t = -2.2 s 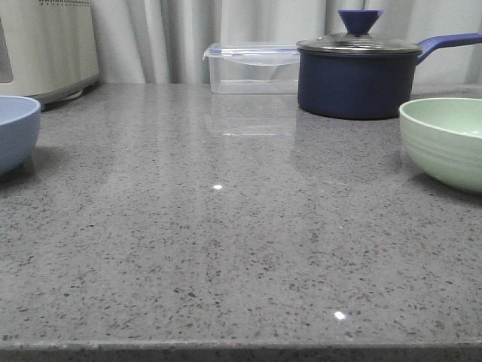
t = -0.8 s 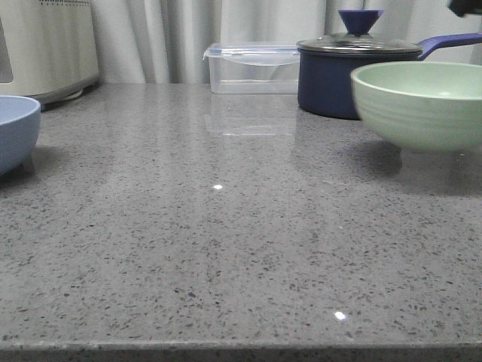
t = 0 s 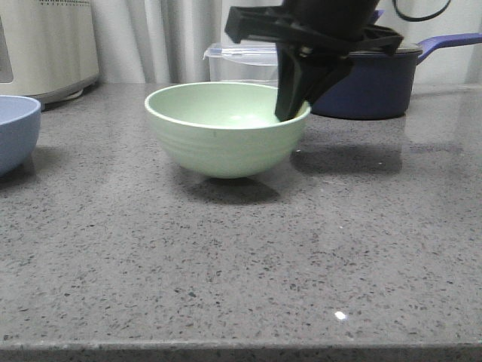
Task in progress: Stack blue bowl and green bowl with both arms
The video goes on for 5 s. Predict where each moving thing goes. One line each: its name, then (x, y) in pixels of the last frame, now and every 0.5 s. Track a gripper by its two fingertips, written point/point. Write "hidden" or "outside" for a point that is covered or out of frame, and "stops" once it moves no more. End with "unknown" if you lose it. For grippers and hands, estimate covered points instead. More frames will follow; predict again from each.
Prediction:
green bowl: (227, 130) (221, 141) (219, 142) (219, 142) (219, 142) (217, 142) stops
blue bowl: (11, 136) (11, 136) (11, 136) (11, 136) (11, 136) (11, 136) (11, 136) (11, 136) (12, 136) (22, 121) (57, 58)
robot's right gripper: (285, 109)/(288, 109) (272, 109)/(285, 110) (279, 57)/(294, 60) (325, 99)/(327, 100) (309, 141)/(309, 141) (292, 159)/(292, 159) stops

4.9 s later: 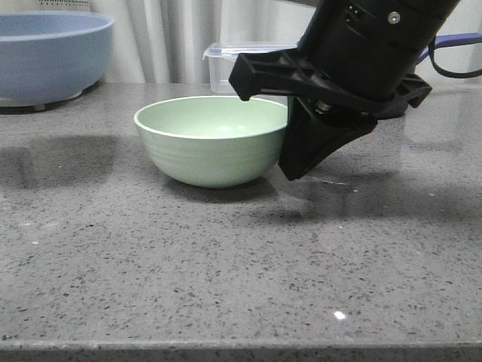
blue bowl: (38, 58) (136, 57) (193, 82) (212, 86) (212, 108) stops
robot's left gripper: outside outside (150, 28)/(152, 27) (163, 32)/(166, 32) (153, 37)/(181, 28) outside outside outside outside outside outside
robot's right gripper: (292, 159)/(292, 159) (291, 159)/(291, 159) (291, 159)/(291, 159) (291, 159)/(291, 159) (291, 159)/(291, 159) (336, 132)/(336, 132) (454, 97)/(454, 97) outside outside outside outside

